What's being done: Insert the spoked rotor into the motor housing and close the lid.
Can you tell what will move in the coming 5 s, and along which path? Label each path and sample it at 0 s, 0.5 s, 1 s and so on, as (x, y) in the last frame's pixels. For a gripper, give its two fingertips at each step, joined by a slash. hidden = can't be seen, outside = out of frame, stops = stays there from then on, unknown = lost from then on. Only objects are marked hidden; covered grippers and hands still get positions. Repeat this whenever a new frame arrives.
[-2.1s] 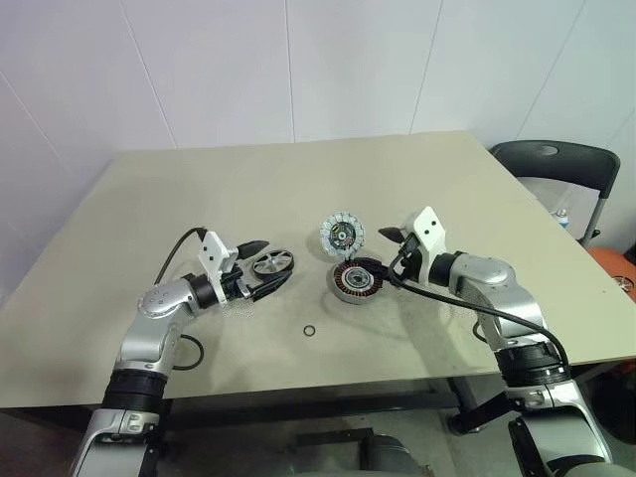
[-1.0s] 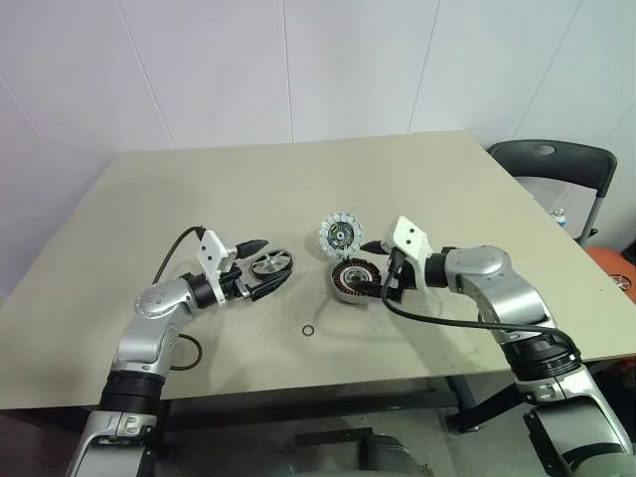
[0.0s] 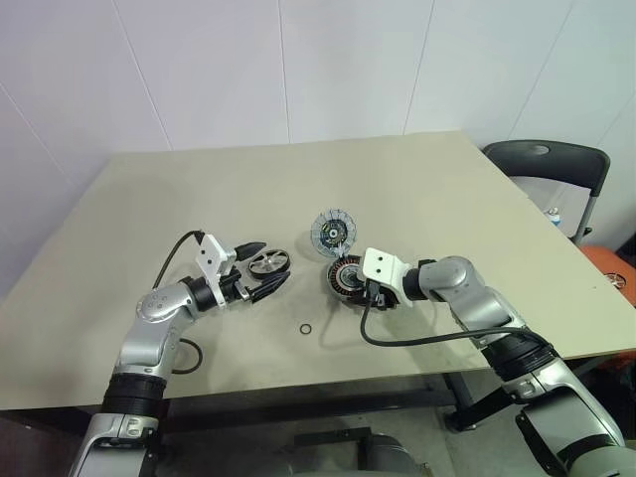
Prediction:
round motor housing with copper coils: (351, 279) (343, 289) (353, 302) (354, 303) (354, 303) (354, 303) (354, 303) (356, 303) stops
grey lid with circuit board: (334, 234) (328, 241) (334, 254) (335, 255) (334, 255) (334, 255) (334, 255) (336, 255) stops
small black ring washer: (306, 329) (306, 329) (306, 329) (306, 329) (306, 329) (306, 329) (306, 328) (307, 326) (307, 325) (310, 312) (324, 282)
left gripper: (266, 243)/(290, 272) (267, 241)/(291, 270) (266, 243)/(291, 272) (266, 245)/(290, 274) (274, 265)/(296, 296) (292, 295)/(308, 329) (300, 304)/(312, 336) (304, 310)/(312, 332) (307, 316)/(312, 329) (312, 306)/(315, 316) (325, 276)/(328, 286)
right gripper: (356, 275)/(347, 299) (345, 286)/(341, 308) (350, 300)/(351, 323) (350, 290)/(347, 320) (355, 265)/(342, 302) (368, 249)/(346, 281) (371, 246)/(352, 280) (372, 244)/(354, 278) (372, 243)/(357, 276) (373, 243)/(358, 276) (379, 248)/(363, 280)

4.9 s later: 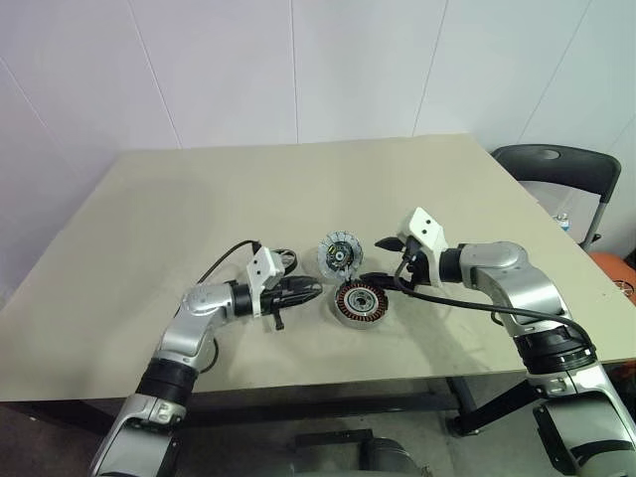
small black ring washer: (317, 288) (337, 287) (352, 293) (362, 297) (363, 297) (363, 300) (363, 300) (363, 300) hidden hidden (360, 302)
left gripper: (318, 281)/(322, 291) (338, 281)/(341, 291) (354, 287)/(358, 297) (364, 290)/(368, 300) (365, 289)/(369, 300) (360, 279)/(371, 311) (366, 279)/(369, 301) (366, 290)/(369, 301) (367, 299)/(370, 304) (365, 296)/(368, 301) (363, 293)/(366, 298)
right gripper: (374, 244)/(359, 276) (389, 261)/(373, 293) (401, 277)/(385, 309) (409, 285)/(393, 317) (407, 282)/(390, 314) (408, 280)/(390, 311) (405, 277)/(387, 309) (406, 277)/(387, 308) (406, 275)/(386, 306) (404, 272)/(384, 303) (401, 269)/(382, 300)

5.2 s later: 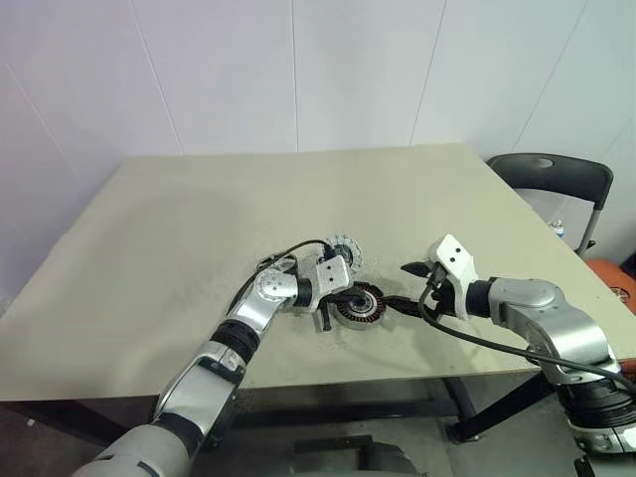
silver spoked rotor: (276, 267) (274, 268) (274, 267) (274, 266) (275, 265) (278, 261) (279, 260) (280, 256) (272, 245) (302, 240) (344, 265)
left gripper: (363, 291)/(366, 296) (344, 284)/(346, 289) (320, 280)/(322, 285) (291, 277)/(299, 283) (262, 279)/(283, 282) (277, 267)/(284, 260) (278, 261)/(282, 253) (278, 261)/(281, 254) (269, 249)/(272, 242) (296, 248)/(299, 241) (339, 272)/(343, 266)
right gripper: (400, 267)/(381, 299) (385, 265)/(365, 297) (361, 258)/(343, 292) (342, 253)/(326, 289) (344, 250)/(331, 287) (350, 251)/(337, 287) (353, 253)/(339, 289) (364, 254)/(348, 289) (388, 262)/(375, 299) (404, 278)/(393, 316) (407, 277)/(394, 316)

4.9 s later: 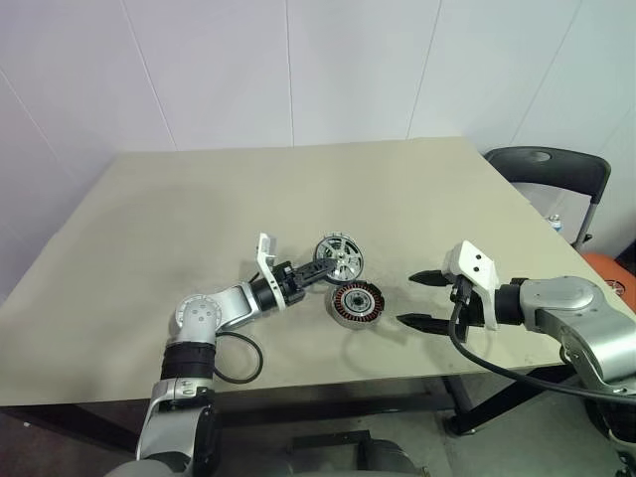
silver spoked rotor: (339, 260) (356, 277) (358, 287) (361, 292) (359, 294) (357, 297) (357, 301) stops
left gripper: (333, 267)/(337, 261) (351, 283)/(355, 278) (354, 290)/(357, 284) (356, 295)/(360, 289) (356, 295)/(360, 289) (355, 291)/(360, 286) (347, 278)/(351, 271) (351, 265)/(354, 262) (365, 276)/(369, 279) (363, 282)/(367, 286) (324, 274)/(327, 278)
right gripper: (408, 278)/(396, 317) (402, 272)/(387, 309) (399, 265)/(381, 301) (400, 265)/(383, 302) (400, 265)/(382, 301) (400, 266)/(381, 302) (397, 269)/(379, 304) (395, 269)/(378, 304) (389, 267)/(374, 302) (389, 267)/(373, 303) (376, 279)/(366, 320)

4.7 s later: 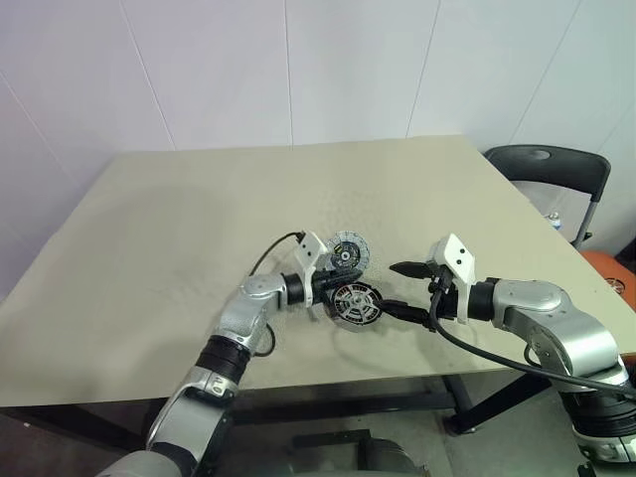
round motor housing with copper coils: (356, 306) (358, 306) (357, 306) (354, 305) (350, 303) (351, 300) (352, 297) (354, 294) (351, 289) (347, 283) (340, 286)
grey lid with circuit board: (347, 255) (347, 255) (347, 255) (354, 254) (361, 254) (369, 253) (379, 253) (389, 253) (394, 260) (396, 265) (387, 261)
silver spoked rotor: (357, 303) (359, 303) (358, 303) (355, 302) (351, 300) (352, 297) (353, 294) (354, 291) (351, 286) (347, 279) (341, 283)
left gripper: (359, 270)/(363, 274) (301, 277)/(303, 281) (295, 282)/(297, 285) stops
right gripper: (389, 267)/(373, 303) (368, 286)/(362, 331) (378, 297)/(378, 347) (374, 299)/(373, 336) (370, 301)/(368, 324) (366, 300)/(363, 319) (363, 297)/(360, 316) (359, 295)/(356, 313) (352, 288)/(347, 306) (343, 279)/(336, 296) (339, 245)/(331, 260)

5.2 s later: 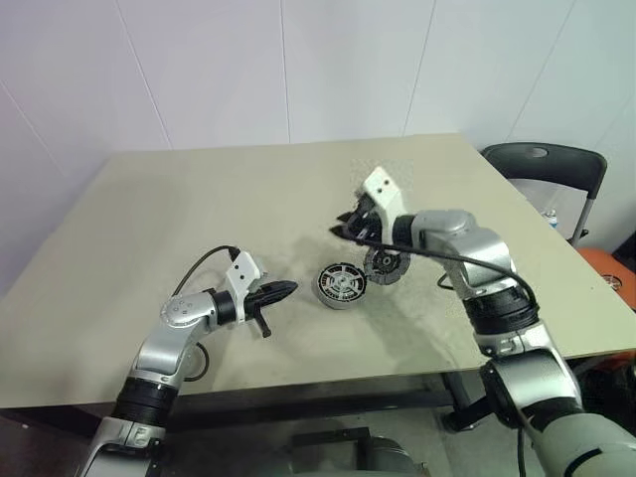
round motor housing with copper coils: (340, 286) (334, 285) (334, 285) (334, 285) (334, 285) (334, 285) (330, 285) (325, 284) (329, 284) stops
grey lid with circuit board: (387, 261) (380, 258) (373, 256) (349, 265) (337, 278) (335, 281) (331, 277) (326, 274) (330, 278) stops
silver spoked rotor: (341, 282) (335, 282) (335, 282) (335, 282) hidden hidden hidden (323, 281) hidden hidden hidden
right gripper: (336, 218)/(329, 230) (406, 221)/(405, 227) (383, 250)/(381, 256) (354, 255)/(352, 261) (344, 263)/(338, 273) (340, 266)/(323, 289) (334, 262)/(316, 283) (329, 257)/(310, 276) (332, 261)/(314, 281) (333, 261)/(316, 283) (335, 261)/(318, 284)

